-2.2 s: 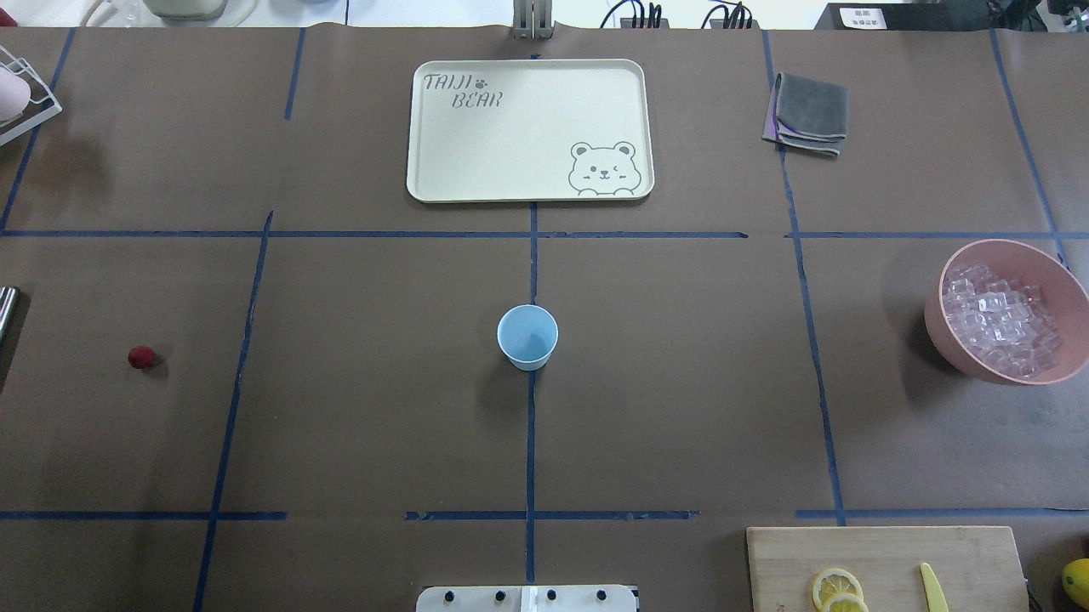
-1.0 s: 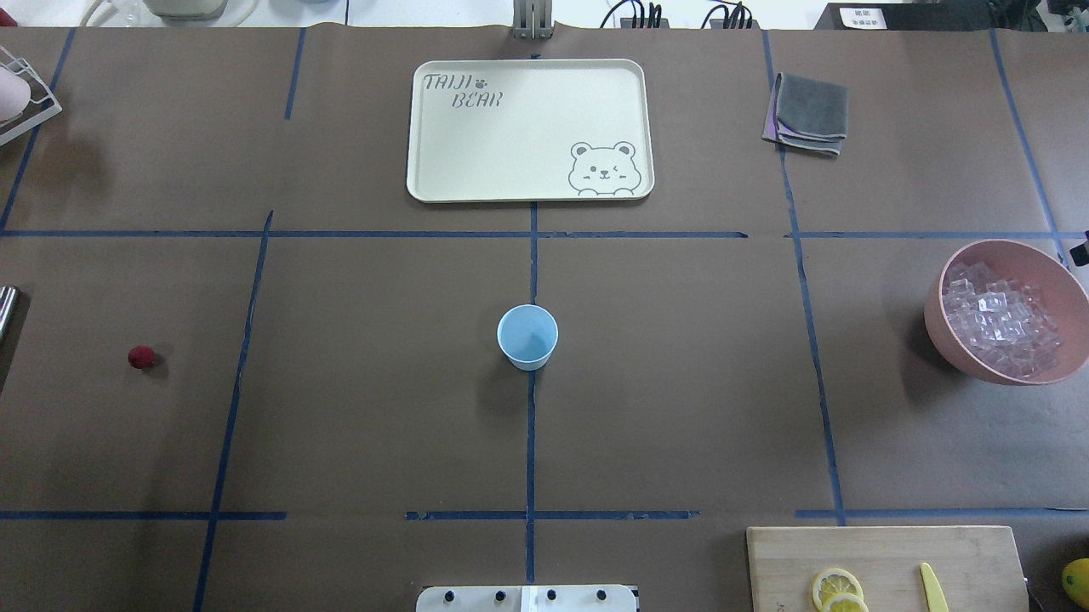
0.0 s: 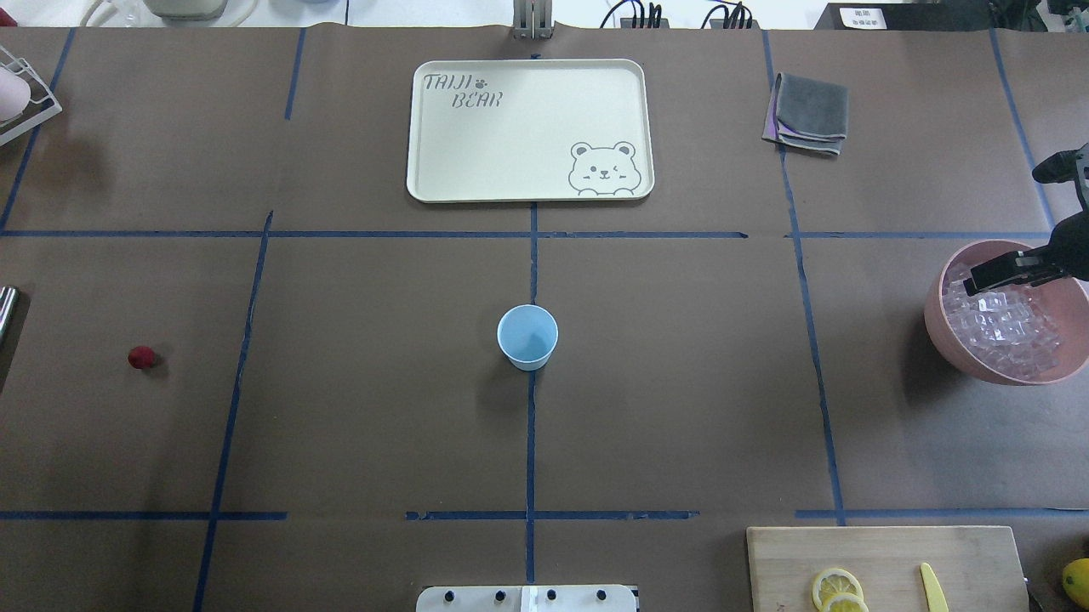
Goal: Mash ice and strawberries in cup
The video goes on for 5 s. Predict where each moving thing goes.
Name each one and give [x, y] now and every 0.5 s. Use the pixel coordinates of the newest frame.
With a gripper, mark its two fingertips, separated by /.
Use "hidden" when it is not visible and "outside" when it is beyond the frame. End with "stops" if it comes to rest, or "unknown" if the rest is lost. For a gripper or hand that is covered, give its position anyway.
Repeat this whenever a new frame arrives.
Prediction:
clear ice cube: [982, 303] [982, 303] [982, 303] [982, 303] [979, 291] [975, 275] [944, 248] [771, 235] hidden hidden [519, 348]
robot's right gripper: [968, 288]/[1026, 279] [962, 292]/[1016, 282] [964, 296]/[1012, 288] [965, 298]/[1004, 291] [973, 296]/[990, 293] [968, 265]/[986, 262] [896, 216]/[914, 213] [712, 234]/[732, 233] [551, 280]/[572, 281] [523, 316]/[543, 317] [508, 319]/[552, 321]

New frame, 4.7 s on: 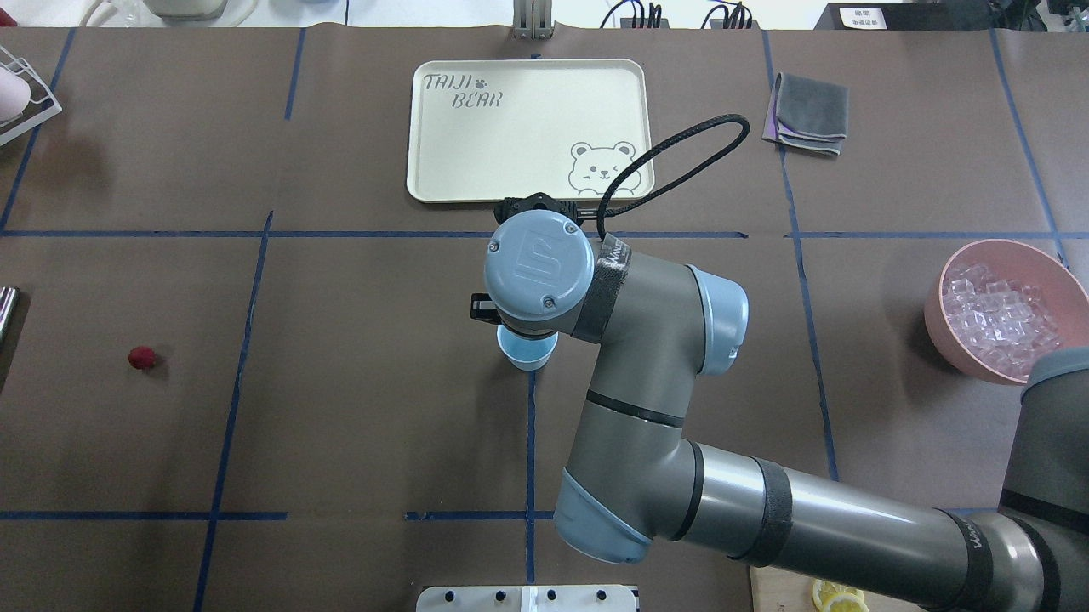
clear ice cube: [1006, 338] [1006, 338] [1006, 338] [1006, 338] [1006, 338] [1006, 338] [1006, 338] [1006, 338] [1005, 338] [970, 312] [879, 249]
robot's right gripper: [518, 319]/[544, 321] [500, 307]/[568, 310] [627, 256]/[699, 256] [851, 259]/[920, 249] [981, 311]/[1044, 299] [994, 321]/[1055, 312] [989, 332]/[1044, 322] [992, 337]/[1033, 329] [999, 336]/[1017, 332] [996, 308]/[1014, 304] [870, 232]/[889, 228]

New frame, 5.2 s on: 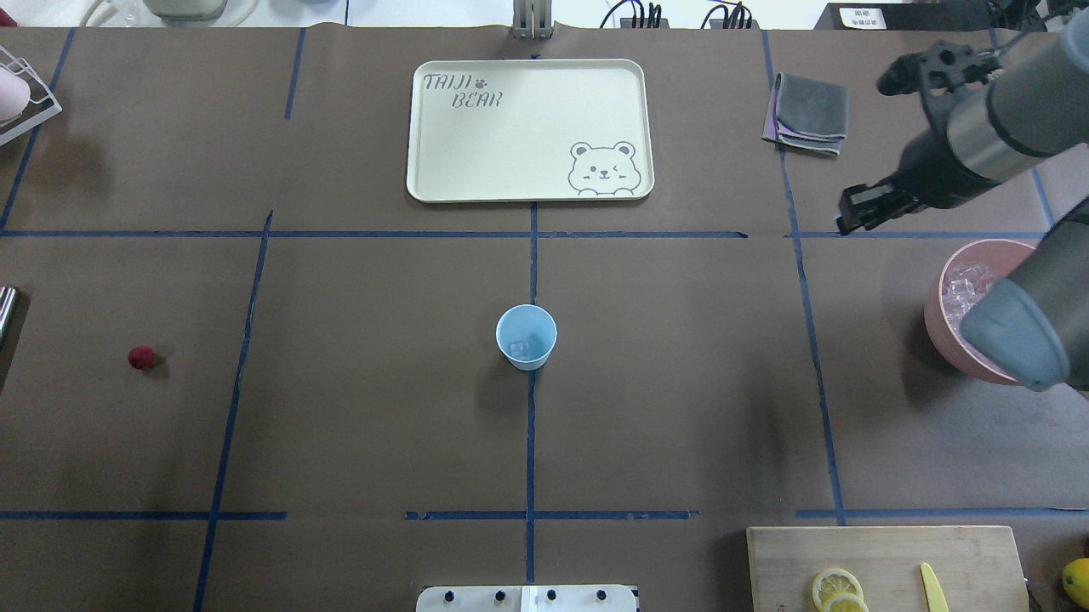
clear ice cube: [851, 229] [723, 237] [646, 275] [576, 317] [533, 343] stops
robot's right gripper: [810, 227]/[830, 223] [621, 260]/[642, 258] [510, 303]/[531, 302] [509, 329]/[529, 327] [495, 333]/[545, 329] [542, 290]/[612, 288] [765, 255]/[837, 243] [970, 288]/[1037, 267] [1006, 314]/[1068, 294] [990, 316]/[1050, 297] [980, 316]/[1036, 299]

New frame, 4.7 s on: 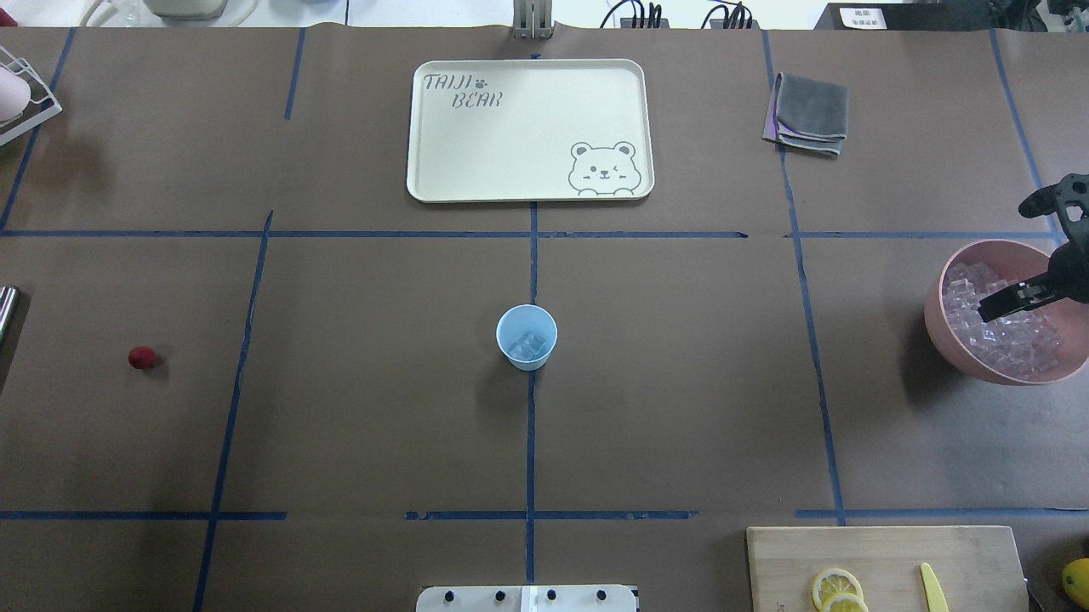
clear ice cube: [1000, 323] [1000, 323] [1000, 323] [1000, 323] [1000, 323] [1004, 318] [991, 280] [872, 252] [670, 277] hidden [531, 352]
robot's right gripper: [980, 314]/[1037, 296] [981, 317]/[1036, 300] [981, 317]/[1035, 300] [985, 319]/[1036, 303] [994, 321]/[1028, 310] [1001, 316]/[1019, 310] [1002, 284]/[1020, 278] [868, 242]/[887, 240] [651, 276]/[671, 277] [525, 297]/[546, 301] [506, 306]/[542, 312]

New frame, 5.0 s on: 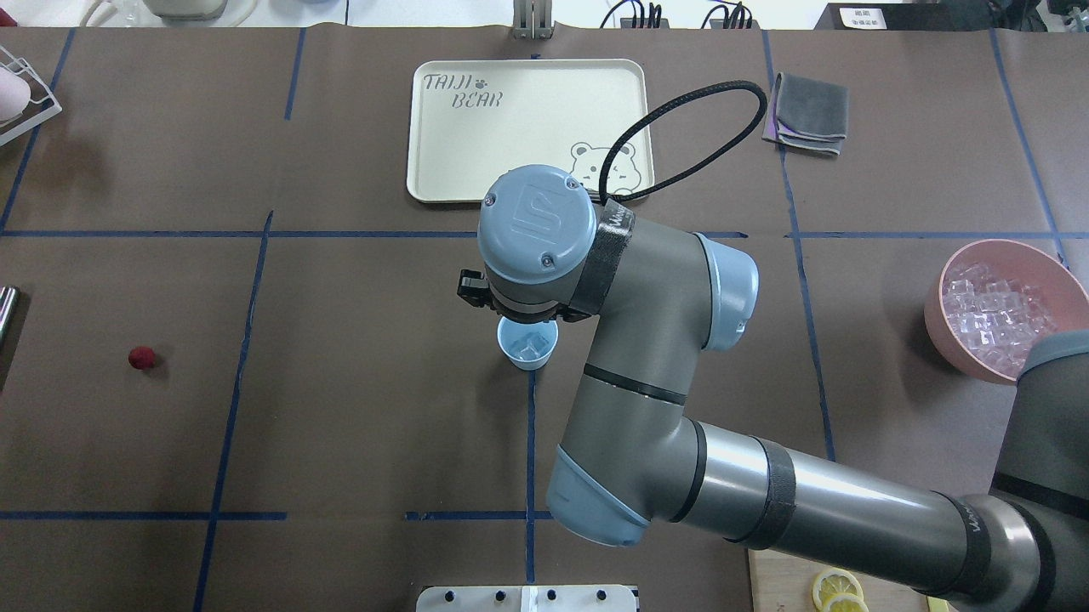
robot's left gripper: outside outside outside outside outside outside outside/[40, 262] [72, 308]/[129, 319] [108, 333]/[164, 343] [126, 346]/[174, 357] [147, 357]/[166, 361]
robot's right gripper: [506, 307]/[543, 313] [502, 289]/[574, 300] [626, 202]/[697, 206] [857, 158]/[926, 146] outside outside outside stops

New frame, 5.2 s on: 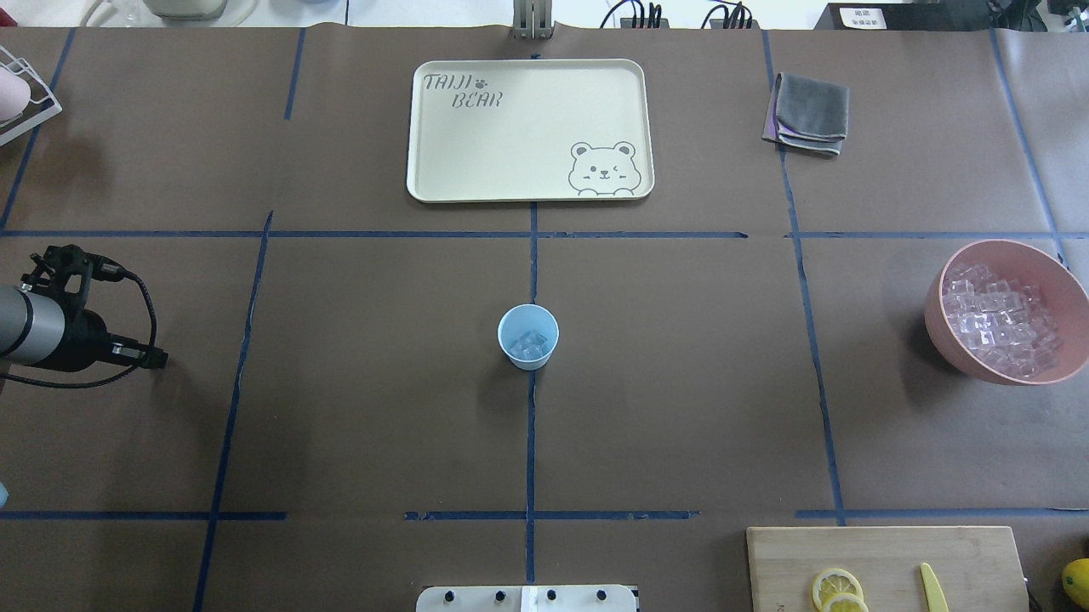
robot's left gripper: [151, 354]/[170, 358] [203, 313]/[224, 317] [354, 300]/[378, 302] [485, 302]/[510, 300] [513, 304]/[540, 301] [483, 298]/[555, 291] [415, 303]/[488, 308] [173, 251]/[246, 276] outside outside outside

